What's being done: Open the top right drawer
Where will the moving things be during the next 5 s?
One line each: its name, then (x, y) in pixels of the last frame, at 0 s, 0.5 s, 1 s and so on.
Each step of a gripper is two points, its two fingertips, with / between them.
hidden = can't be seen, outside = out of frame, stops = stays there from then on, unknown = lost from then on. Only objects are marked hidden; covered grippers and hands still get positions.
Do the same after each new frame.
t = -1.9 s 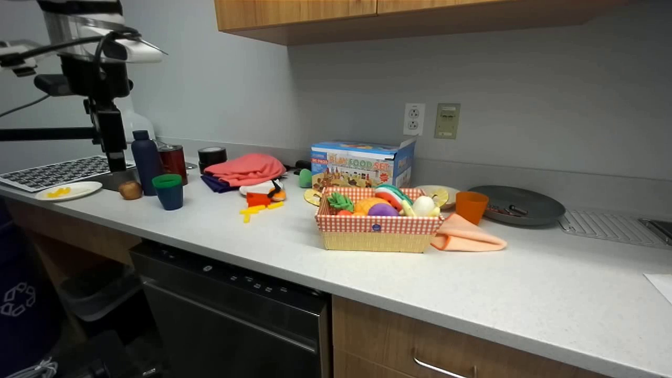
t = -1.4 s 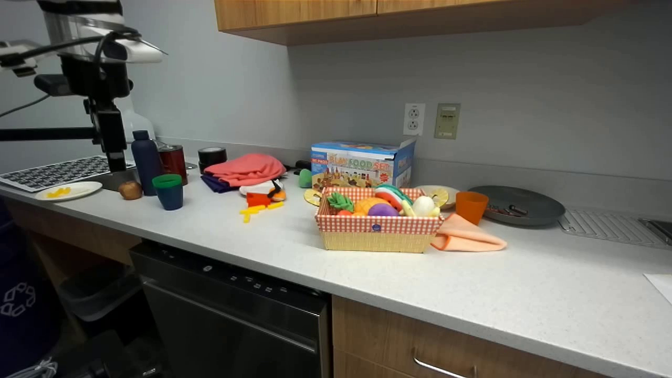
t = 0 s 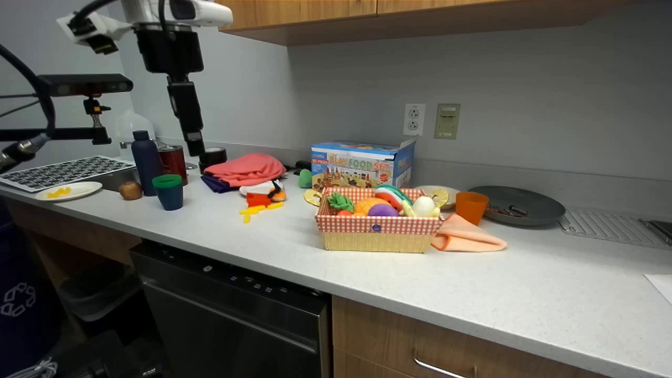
gripper: (199, 154)/(193, 141) (293, 184)/(287, 164) (358, 236)/(349, 205) (361, 237)/(353, 205) (405, 313)/(398, 263) outside/(435, 335) outside/(440, 344) outside/(439, 360) outside outside/(416, 355) outside/(420, 354)

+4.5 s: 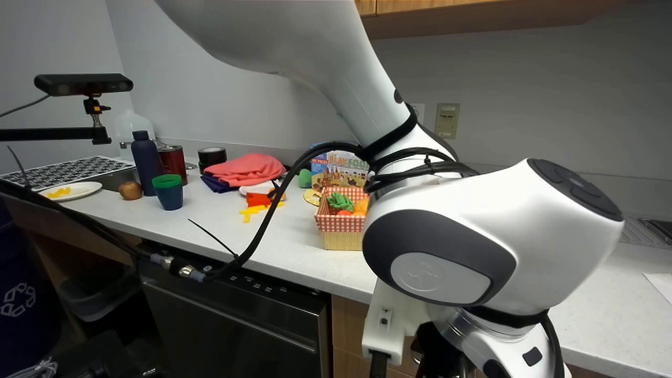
wooden drawer with metal handle: (441, 353) (441, 353) (441, 353) (441, 353) (441, 353) (441, 353) (439, 354) (433, 356) (428, 357) (423, 357) (421, 357)
gripper: outside/(416, 356) outside/(418, 354) outside/(443, 370) outside outside/(445, 368) outside/(445, 376) outside outside outside outside outside

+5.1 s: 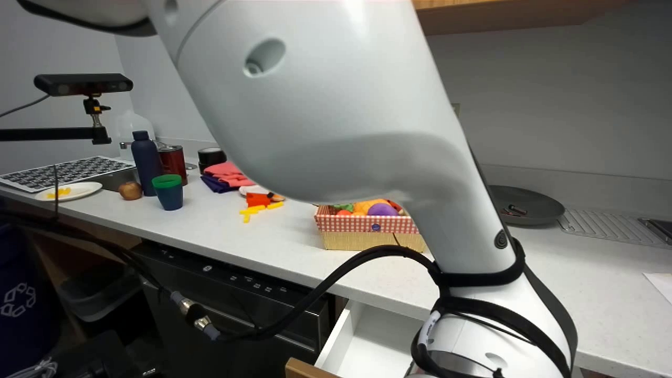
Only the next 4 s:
gripper: outside outside outside outside outside outside outside outside outside/(341, 372)

